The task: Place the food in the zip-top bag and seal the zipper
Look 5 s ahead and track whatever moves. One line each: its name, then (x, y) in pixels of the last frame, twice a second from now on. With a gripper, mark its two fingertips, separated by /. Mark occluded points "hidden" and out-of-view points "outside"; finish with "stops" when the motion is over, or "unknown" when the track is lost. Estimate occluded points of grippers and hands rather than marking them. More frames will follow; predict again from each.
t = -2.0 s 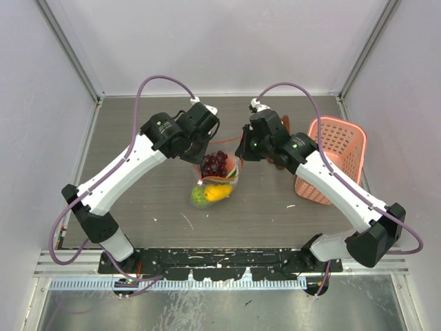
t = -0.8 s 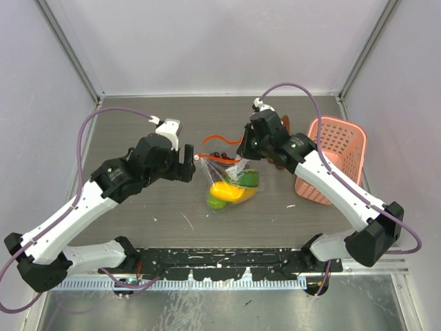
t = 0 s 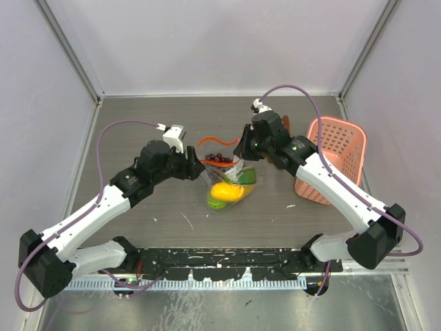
clear zip-top bag of toy fruit with orange zipper: (229, 175) (229, 175) (216, 170) (215, 177) (213, 184) (211, 183) (222, 181) (222, 181) (211, 182) (211, 185) (214, 188)
robot's left gripper: (191, 163)/(204, 166) (200, 161)/(200, 161) (204, 154)/(204, 155) (202, 166)/(203, 167) (201, 172)/(202, 173) (197, 169)/(197, 170) (191, 170)/(192, 171) (190, 170)/(190, 171) (190, 170)/(190, 171) (200, 165)/(200, 166) (207, 169)/(207, 170)
robot's right gripper: (235, 152)/(235, 152) (237, 153)/(237, 153) (245, 145)/(259, 146) (235, 148)/(253, 138) (220, 148)/(231, 131) (229, 152)/(229, 152) (248, 154)/(248, 154) (249, 162)/(255, 155) (236, 165)/(247, 143) (224, 163)/(227, 136) (211, 174)/(209, 146)

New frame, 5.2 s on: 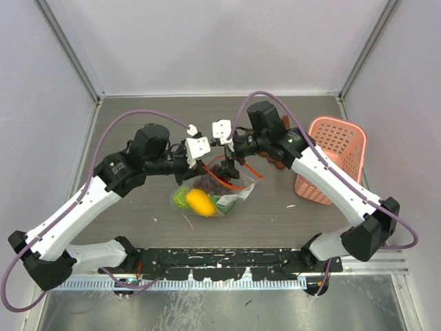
clear zip-top bag of toy fruit with orange zipper: (215, 190) (214, 191) (213, 192) (212, 193) (211, 194) (210, 194) (217, 192) (224, 191) stops
robot's left gripper: (207, 170)/(207, 171) (207, 170)/(208, 171) (204, 173)/(204, 174) (201, 173)/(202, 174) (203, 174)/(203, 175) (202, 174)/(202, 175) (194, 160)/(203, 173) (198, 161)/(209, 173) (214, 169)/(214, 169) (214, 173)/(214, 173) (213, 173)/(213, 174)
robot's right gripper: (212, 174)/(210, 146) (213, 177)/(210, 148) (206, 179)/(201, 152) (211, 184)/(209, 159) (208, 182)/(205, 160) (207, 174)/(207, 174) (216, 171)/(216, 170) (219, 172)/(219, 172) (219, 172)/(219, 171) (212, 173)/(212, 162) (203, 171)/(203, 166)

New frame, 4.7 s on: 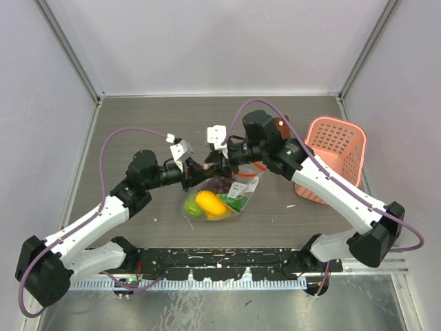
clear zip-top bag of toy fruit with orange zipper: (223, 192) (222, 193) (222, 193) (224, 192) (227, 192) (226, 190) (225, 188) (218, 184) (215, 180) (217, 159) (217, 163)
robot's left gripper: (213, 173)/(213, 173) (212, 174)/(212, 175) (209, 173)/(210, 174) (207, 168)/(207, 169) (212, 165)/(216, 173) (219, 166)/(220, 167) (212, 161)/(212, 161) (194, 154)/(195, 154) (184, 151)/(185, 151) (188, 129)/(188, 129) (190, 151)/(190, 151)
robot's right gripper: (205, 172)/(205, 162) (204, 168)/(204, 165) (212, 168)/(212, 165) (228, 167)/(228, 164) (226, 168)/(226, 166) (224, 169)/(224, 166) (228, 167)/(228, 164) (248, 172)/(249, 170) (251, 170)/(252, 168) (253, 141)/(255, 139) (249, 172)/(250, 170)

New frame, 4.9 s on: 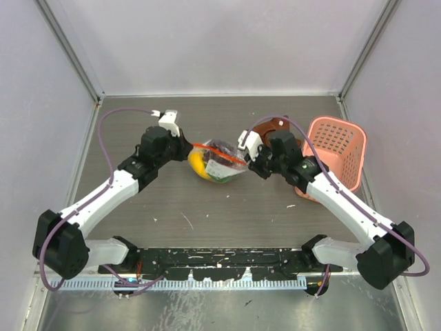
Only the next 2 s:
clear zip-top bag of toy fruit with orange zipper: (218, 161) (211, 178) (207, 187) (205, 190) (204, 192)
robot's left gripper: (191, 145)/(191, 145) (184, 183)/(184, 183) (155, 179)/(174, 176) (117, 160)/(145, 154) (104, 162)/(133, 155)
robot's right gripper: (250, 167)/(251, 165) (240, 205)/(243, 199) (239, 183)/(254, 168) (287, 147)/(313, 150) (327, 143)/(356, 155)

